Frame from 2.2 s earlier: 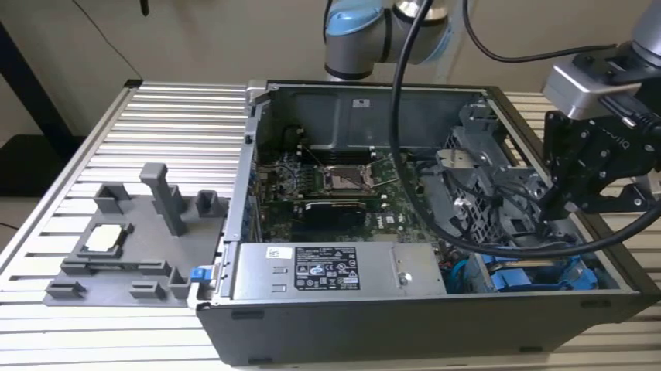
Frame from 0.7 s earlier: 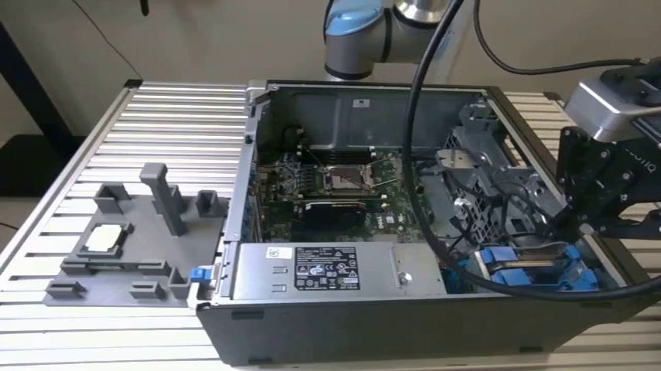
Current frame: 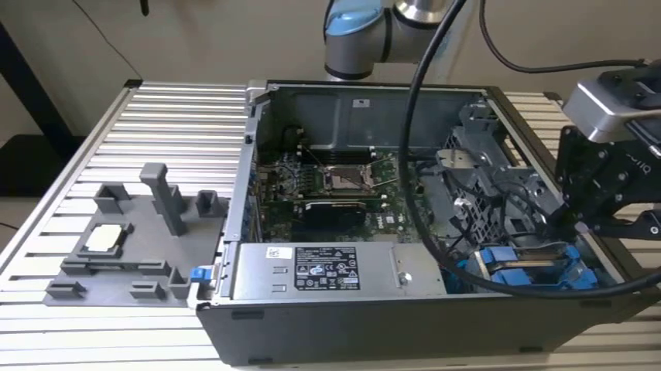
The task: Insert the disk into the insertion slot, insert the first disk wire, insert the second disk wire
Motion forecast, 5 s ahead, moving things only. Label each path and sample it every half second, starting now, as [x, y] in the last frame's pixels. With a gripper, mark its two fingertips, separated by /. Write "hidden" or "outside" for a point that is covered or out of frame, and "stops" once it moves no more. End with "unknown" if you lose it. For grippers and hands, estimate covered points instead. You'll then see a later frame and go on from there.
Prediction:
gripper: [556, 224]/[562, 231] [558, 226]/[563, 233] [560, 230]/[565, 237] [560, 231]/[565, 238] [560, 231]/[565, 238] [557, 232]/[562, 239] [553, 230]/[558, 237] [552, 230]/[557, 237] [553, 235]/[558, 242] stops

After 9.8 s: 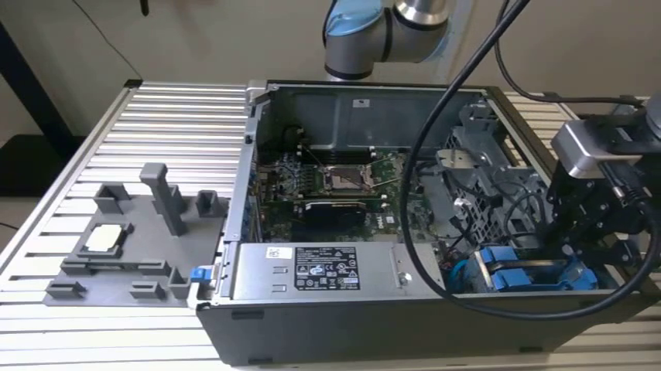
gripper: [545, 238]/[552, 252] [552, 231]/[559, 244] [563, 219]/[571, 233] [570, 211]/[578, 225] [568, 207]/[576, 221] [560, 196]/[567, 210] [553, 187]/[560, 199] [542, 187]/[549, 199] [525, 187]/[532, 200] [511, 187]/[517, 200] [499, 187]/[504, 200]

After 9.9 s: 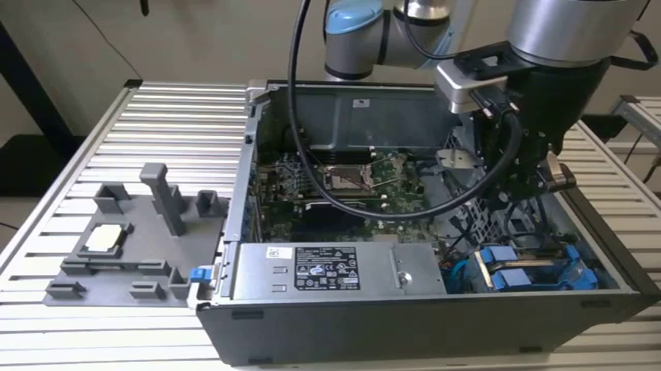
black disk cable with white tag: [464, 190] [464, 190] [464, 190] [464, 190] [464, 190] [464, 190] [466, 190] [471, 192] [476, 193] [481, 195] [487, 199]
gripper: [488, 194]/[496, 206] [486, 195]/[494, 206] [485, 195]/[493, 206] [485, 195]/[493, 206] [486, 196]/[492, 205] [487, 198]/[491, 203] [488, 198]/[490, 202] [491, 202]/[494, 206] [497, 209]/[500, 213] [504, 217]/[507, 221] [512, 224]/[515, 229]

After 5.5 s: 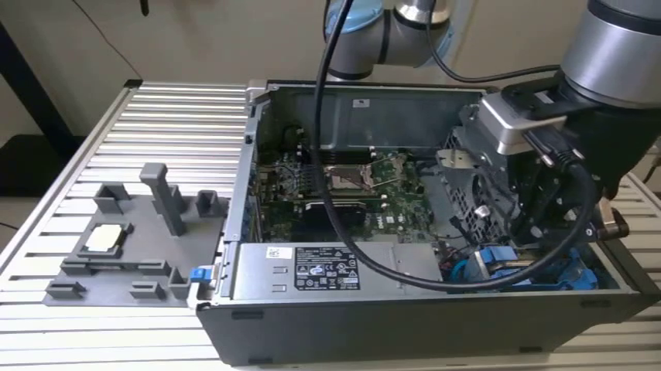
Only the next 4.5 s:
gripper: [520, 231]/[523, 236] [529, 238]/[533, 243] [535, 240]/[539, 245] [534, 239]/[538, 244] [529, 229]/[532, 234] [526, 225]/[528, 230] [523, 226]/[526, 231] [526, 227]/[529, 232] [531, 231]/[534, 236] [531, 234]/[533, 239]

